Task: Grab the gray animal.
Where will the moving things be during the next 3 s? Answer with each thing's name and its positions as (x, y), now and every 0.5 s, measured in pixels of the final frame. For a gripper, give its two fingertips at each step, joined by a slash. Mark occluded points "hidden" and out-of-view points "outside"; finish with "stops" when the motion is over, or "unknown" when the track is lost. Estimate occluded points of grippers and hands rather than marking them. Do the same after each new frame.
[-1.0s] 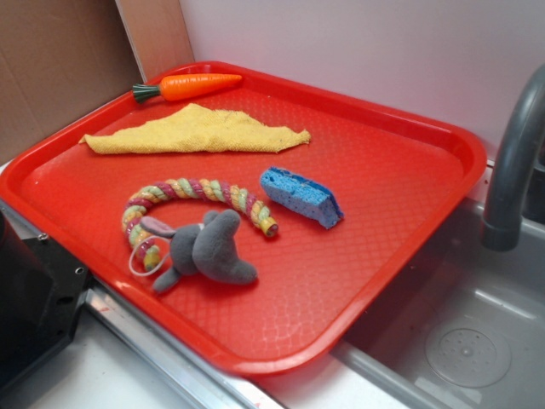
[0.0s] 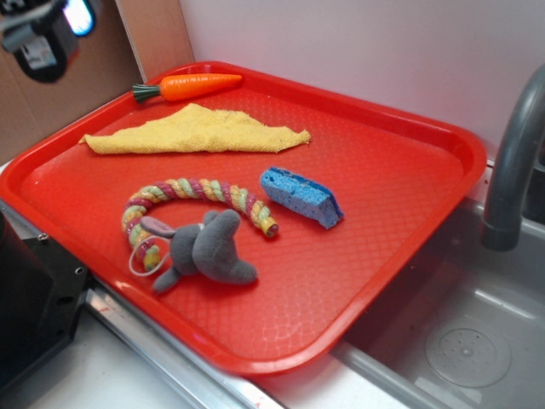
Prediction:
gray plush bunny: (204, 251) (204, 251) (204, 251) (193, 239) (182, 227) (144, 151) (89, 32)
robot's right gripper: (97, 35)/(80, 67) (201, 112)/(161, 158) (235, 200)/(183, 248) (245, 258)/(195, 304) (229, 254)/(200, 287) (179, 158)/(175, 191) (107, 38)/(131, 55)

